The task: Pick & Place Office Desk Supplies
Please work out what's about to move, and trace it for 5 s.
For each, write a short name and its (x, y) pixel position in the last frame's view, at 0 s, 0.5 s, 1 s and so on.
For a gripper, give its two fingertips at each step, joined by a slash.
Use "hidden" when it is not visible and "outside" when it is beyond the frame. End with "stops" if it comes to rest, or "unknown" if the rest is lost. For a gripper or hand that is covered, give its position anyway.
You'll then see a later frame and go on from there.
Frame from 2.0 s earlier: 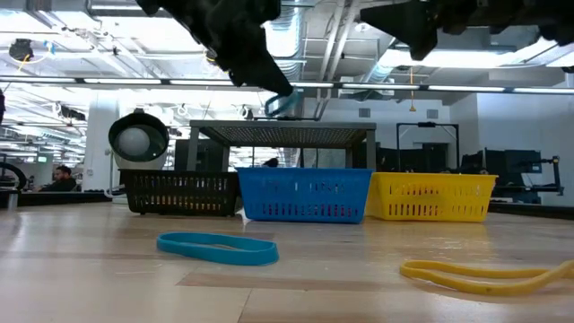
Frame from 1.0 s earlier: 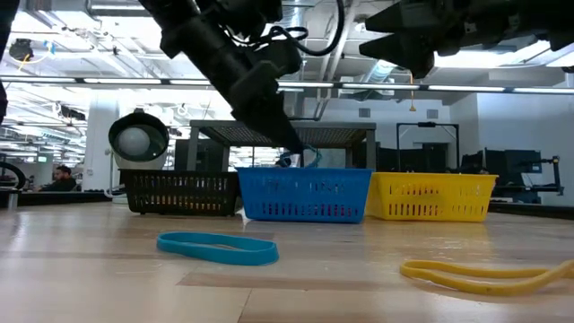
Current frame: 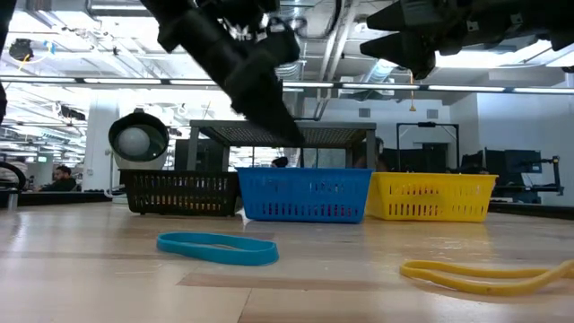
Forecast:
yellow rubber band: (493, 277) (493, 277) (493, 277) (493, 277) (493, 277) (493, 277) (493, 277) (493, 277) (493, 277) (494, 275) (480, 267)
robot's left gripper: (300, 143)/(302, 143) (265, 77)/(266, 66) outside outside outside outside outside outside stops
robot's right gripper: (366, 24)/(360, 49) (367, 23)/(361, 49) outside/(367, 22) outside outside/(399, 52) (509, 102)/(439, 131) outside/(559, 169) outside/(536, 225) outside/(527, 241) outside/(571, 260) outside

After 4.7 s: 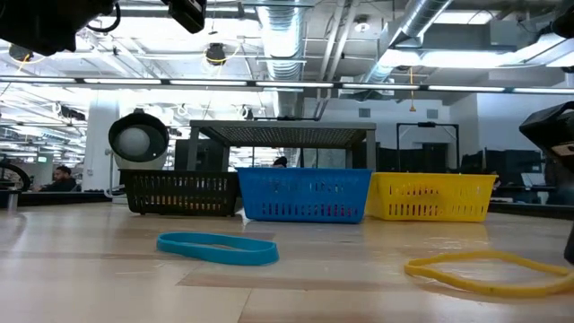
yellow rubber band: (495, 274) (470, 262) (470, 131) (398, 104) (338, 86) (322, 105) (306, 124) (302, 147) (301, 169) hidden hidden
robot's right gripper: outside (559, 252)/(557, 252) (474, 78)/(474, 78) (398, 16)/(398, 16) (338, 53)/(338, 53) (307, 75)/(307, 75) (306, 109)/(306, 109) (298, 136)/(298, 136) (298, 156)/(298, 156) (300, 161)/(301, 161) (286, 124)/(288, 129)

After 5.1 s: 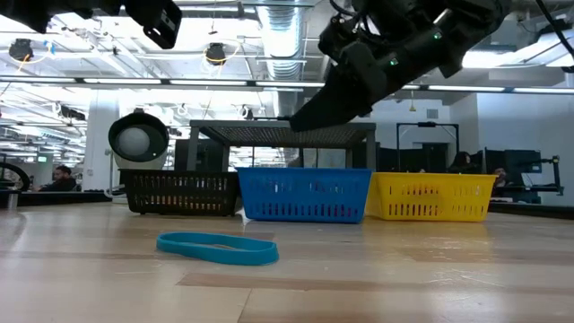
blue rubber band: (217, 249) (217, 249) (217, 249) (217, 249) (217, 249) (217, 249) (217, 249) (217, 249) (217, 249) (217, 249) (217, 230)
robot's left gripper: outside outside (175, 0)/outside outside (190, 22)/outside (223, 143)/(189, 128) (236, 191)/(207, 184) (232, 207)/(205, 205) (228, 238)/(201, 239) (224, 244)/(199, 246) (211, 247)/(210, 247)
robot's right gripper: (288, 123)/(290, 128) outside outside outside outside outside stops

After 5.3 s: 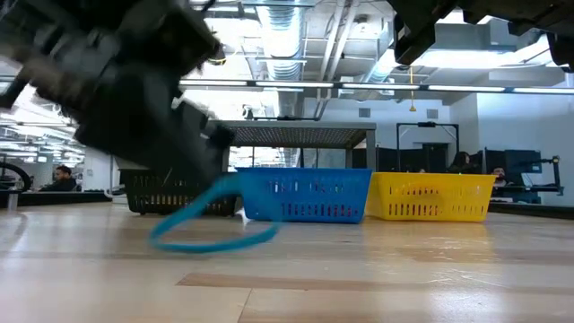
blue rubber band: (217, 216) (239, 134) (262, 52) (273, 60) (277, 68) (281, 66) (286, 52) (291, 39) (318, 39) (364, 53) (353, 74)
robot's left gripper: (209, 192)/(208, 192) (237, 68)/(237, 68) (258, 48)/(258, 48) (265, 51)/(265, 51) (271, 57)/(271, 57) (276, 57)/(276, 57) (276, 52)/(276, 52) (279, 6)/outside outside outside outside
robot's right gripper: outside outside outside/(306, 16) (296, 24)/(298, 61) (292, 13)/(294, 52) (290, 17)/(292, 49) (288, 38)/(288, 40) (287, 23)/(287, 23) (310, 8)/(310, 8) (363, 54)/(363, 54) (367, 61)/(367, 61)

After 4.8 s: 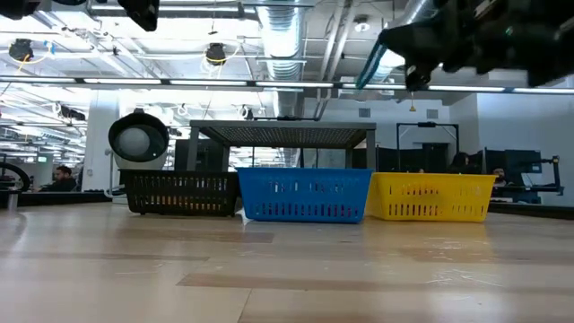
blue rubber band: (371, 61) (328, 96) (295, 137) (291, 159) (288, 172) (288, 175) (289, 178) (304, 179) hidden hidden hidden
robot's right gripper: (378, 39)/(378, 39) (331, 73)/(331, 73) (300, 114)/(300, 114) (287, 155)/(287, 155) (288, 164)/(288, 165) (289, 158)/(290, 171) (294, 157)/(295, 170) (311, 162)/(312, 169) (313, 162)/(313, 167) (266, 65)/(264, 81) outside

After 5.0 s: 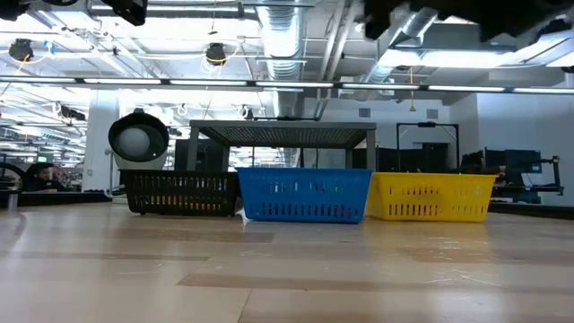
flat yellow package: hidden hidden hidden hidden hidden hidden hidden (18, 232) (63, 226) stops
robot's left gripper: outside outside (67, 56)/(11, 15) outside outside outside outside outside (103, 202)/(86, 189) (30, 185)/outside (32, 215)/outside

